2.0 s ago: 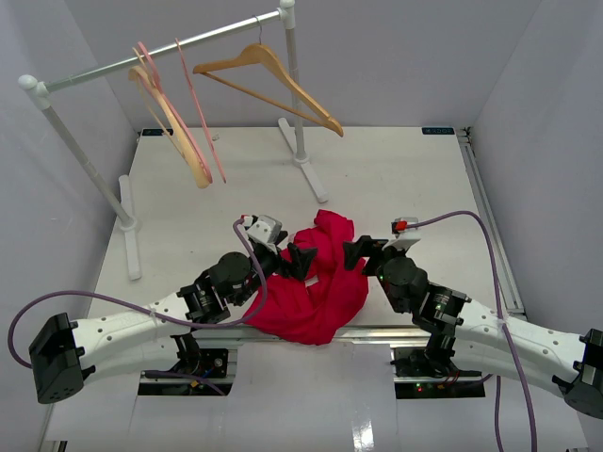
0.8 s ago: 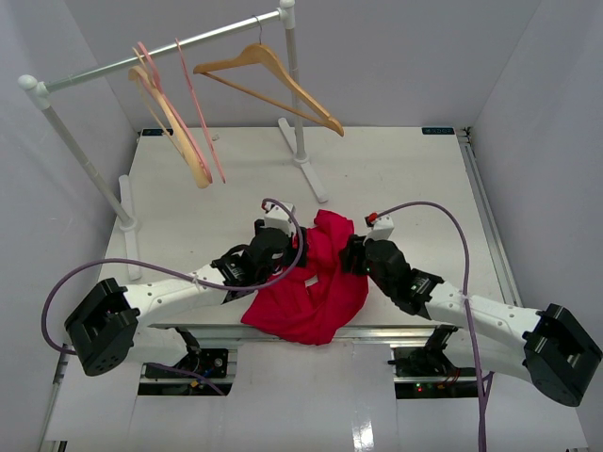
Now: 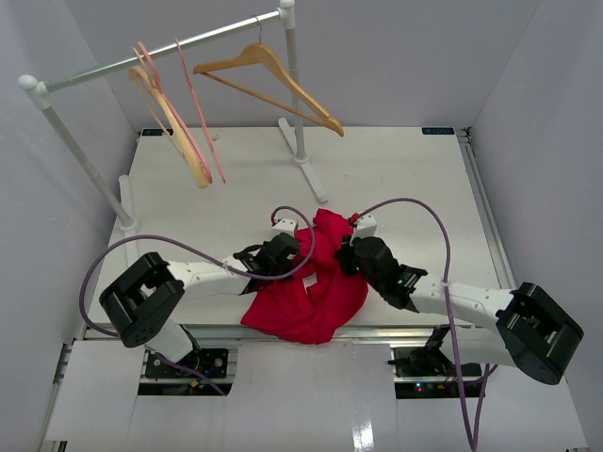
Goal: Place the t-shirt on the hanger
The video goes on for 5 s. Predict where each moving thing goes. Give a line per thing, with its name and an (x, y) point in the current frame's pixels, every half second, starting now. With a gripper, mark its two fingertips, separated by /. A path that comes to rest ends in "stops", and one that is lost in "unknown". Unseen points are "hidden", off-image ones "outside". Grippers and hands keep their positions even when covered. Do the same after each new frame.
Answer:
red t-shirt: (311, 284) (320, 268) (334, 245) (336, 257) (336, 261) stops
robot's left gripper: (285, 265)/(289, 266) (292, 213)/(292, 213) (274, 221)/(274, 221) (288, 253)/(288, 253) (289, 265)/(289, 265) (287, 270)/(287, 270) (286, 271)/(286, 271) (285, 271)/(285, 271) (282, 259)/(303, 264) (299, 251)/(314, 259) (313, 251)/(313, 251)
robot's right gripper: (337, 252)/(340, 251) (349, 191)/(350, 191) (399, 209)/(400, 210) (379, 228)/(400, 230) (333, 241)/(350, 236) (315, 258)/(330, 251) (324, 264)/(333, 260) (334, 236)/(334, 236) (346, 245)/(346, 245) (342, 248)/(342, 248) (339, 249)/(339, 249)

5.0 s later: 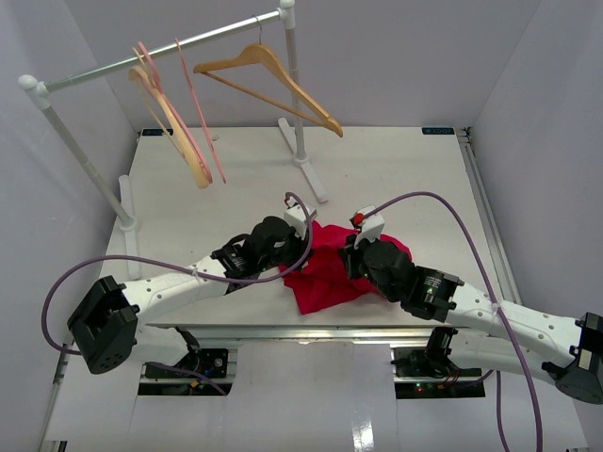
robot's left gripper: (313, 252)/(313, 252) (314, 248)/(314, 248) (314, 250)/(314, 250) (313, 248)/(313, 248) (311, 247)/(311, 247) (308, 236)/(319, 240) (322, 142)/(346, 141) (309, 120)/(332, 115) (298, 109)/(323, 102) (290, 113)/(310, 108) (275, 110)/(299, 104)
robot's right gripper: (339, 249)/(339, 249) (329, 254)/(348, 245) (322, 248)/(341, 240) (328, 243)/(344, 238) (340, 242)/(350, 240) (349, 237)/(349, 237) (350, 248)/(351, 248) (352, 251)/(352, 251) stops

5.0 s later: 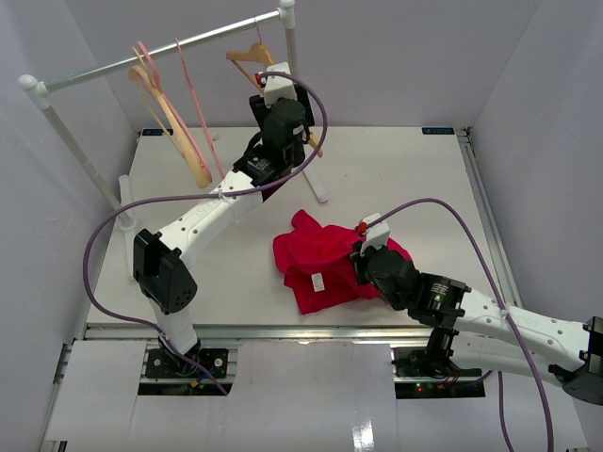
wooden hanger with metal hook: (271, 85) (269, 88) (264, 91) (265, 91) (264, 91) (251, 82) (251, 119) (249, 149) (257, 198) (259, 231) (267, 240)
robot's left gripper: (271, 107)/(297, 101) (261, 101)/(284, 97) (261, 92)/(272, 92) (262, 92)/(271, 91) (267, 92)/(270, 92) (251, 78)/(254, 78) (251, 118)/(253, 118) (247, 149)/(250, 149) (260, 197)/(262, 198) (246, 241)/(248, 242) (254, 252)/(255, 254)
robot's right gripper: (349, 253)/(350, 253) (349, 253)/(349, 253) (349, 253)/(349, 253) (349, 253)/(350, 253) (350, 252)/(350, 252) (351, 251)/(351, 251) (353, 250)/(353, 250) (353, 250)/(354, 250) (364, 235)/(364, 235) (371, 210)/(371, 210) (372, 211)/(372, 211)

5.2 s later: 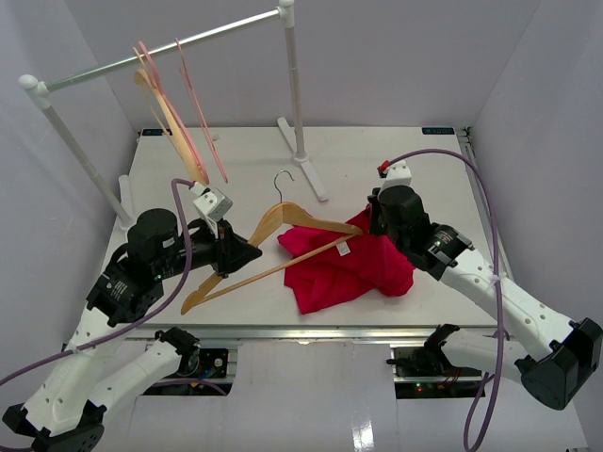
red t-shirt: (345, 261) (346, 260) (346, 259) (347, 256) (349, 252) (347, 250) (345, 252) (345, 256) (345, 261) (349, 272) (353, 282)
wooden hanger with metal hook: (271, 240) (272, 234) (280, 234) (289, 225) (299, 218) (311, 220) (319, 228) (317, 236) (314, 245) (312, 255) (310, 260)
robot's left gripper: (260, 249)/(262, 250) (259, 240)/(261, 242) (270, 245)/(271, 246) (279, 233)/(280, 235) (286, 228)/(287, 229) (297, 231)/(298, 233) (305, 237)/(306, 238) (303, 243)/(304, 245) (298, 253)/(299, 256) (296, 265)/(297, 267) (295, 270)/(296, 273)
robot's right gripper: (371, 211)/(372, 211) (374, 214)/(374, 214) (370, 212)/(371, 212) (365, 206)/(365, 205) (354, 196)/(354, 196) (341, 196)/(341, 196) (327, 203)/(328, 202) (321, 217)/(334, 207) (335, 230)/(349, 204) (319, 251)/(321, 219) (310, 260)/(309, 255)

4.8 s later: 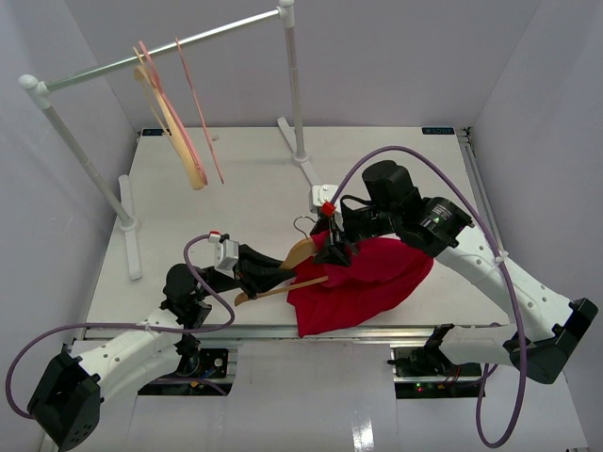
red t-shirt: (353, 281) (353, 285) (357, 276) (351, 275) (350, 275) (350, 275) (349, 274) (345, 274) (350, 274) (348, 271) (334, 264)
wooden hanger with metal hook: (312, 261) (308, 258) (334, 217) (332, 216) (331, 216) (334, 217) (332, 215) (328, 215) (337, 222) (349, 228) (349, 230)
robot's left gripper: (295, 268)/(296, 271) (295, 240)/(300, 254) (274, 212)/(284, 221) (294, 230)/(302, 232) (305, 229)/(311, 230) (299, 221)/(302, 221) (295, 226)/(307, 227) (300, 225)/(311, 225) (295, 216)/(295, 216) (278, 197)/(278, 197) (272, 184)/(272, 184)
robot's right gripper: (310, 260)/(309, 236) (313, 253)/(314, 247) (332, 215)/(335, 210) (327, 211)/(331, 206) (323, 209)/(327, 205) (330, 212)/(334, 208) (329, 210)/(333, 205) (325, 210)/(329, 206) (329, 213)/(333, 209) (357, 229)/(361, 224) (365, 236)/(368, 231)

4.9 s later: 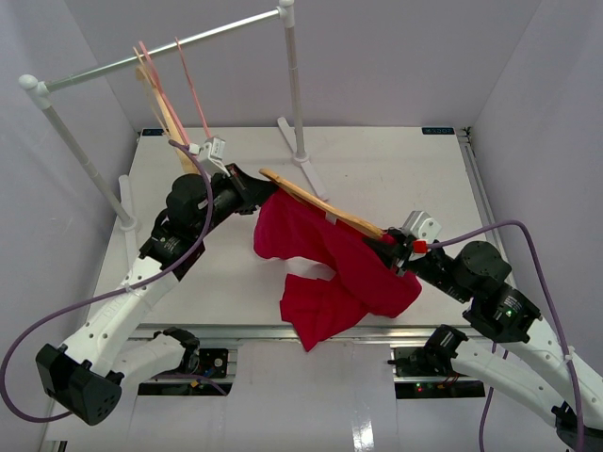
red t-shirt: (334, 265) (329, 263) (324, 260) (314, 252) (312, 249) (307, 246) (305, 245) (308, 246) (312, 245) (321, 245) (322, 242)
wooden hanger with metal hook: (350, 230) (348, 230) (347, 227) (345, 219) (344, 216) (337, 213) (333, 210) (334, 210) (340, 206) (346, 206) (348, 203)
robot's left gripper: (274, 183)/(274, 183) (262, 183)/(262, 183) (257, 177)/(257, 177) (251, 162)/(251, 162) (250, 157)/(250, 157) (246, 158)/(246, 158) (238, 157)/(238, 157) (240, 158)/(240, 158) (244, 159)/(244, 159) (256, 160)/(256, 160) (256, 151)/(256, 151)
robot's right gripper: (364, 235)/(368, 229) (368, 240)/(372, 235) (369, 240)/(373, 234) (373, 239)/(377, 234) (373, 240)/(377, 236) (371, 239)/(374, 234) (367, 233)/(370, 228) (369, 231)/(373, 227) (371, 224)/(374, 220) (377, 222)/(381, 218) (377, 220)/(380, 215)

